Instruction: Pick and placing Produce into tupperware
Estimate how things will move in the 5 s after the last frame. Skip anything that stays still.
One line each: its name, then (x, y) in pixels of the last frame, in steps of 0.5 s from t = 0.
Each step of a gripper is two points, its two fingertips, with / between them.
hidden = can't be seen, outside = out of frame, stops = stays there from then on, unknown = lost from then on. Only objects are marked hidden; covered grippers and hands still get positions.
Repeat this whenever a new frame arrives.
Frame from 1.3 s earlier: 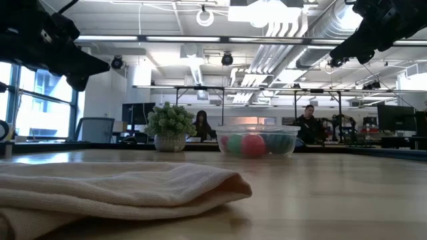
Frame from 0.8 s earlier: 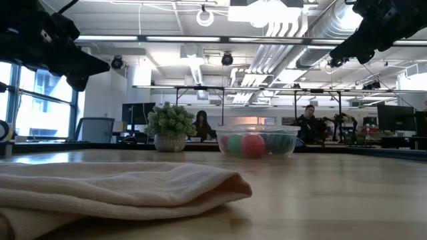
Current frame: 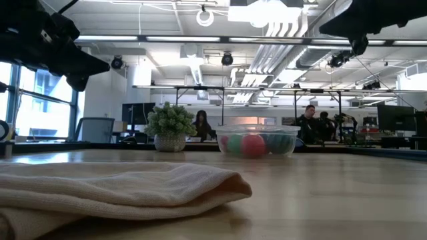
robot's right gripper: (320, 33)/(320, 33) outside outside (333, 31)/(333, 31) (329, 68)/(329, 68) stops

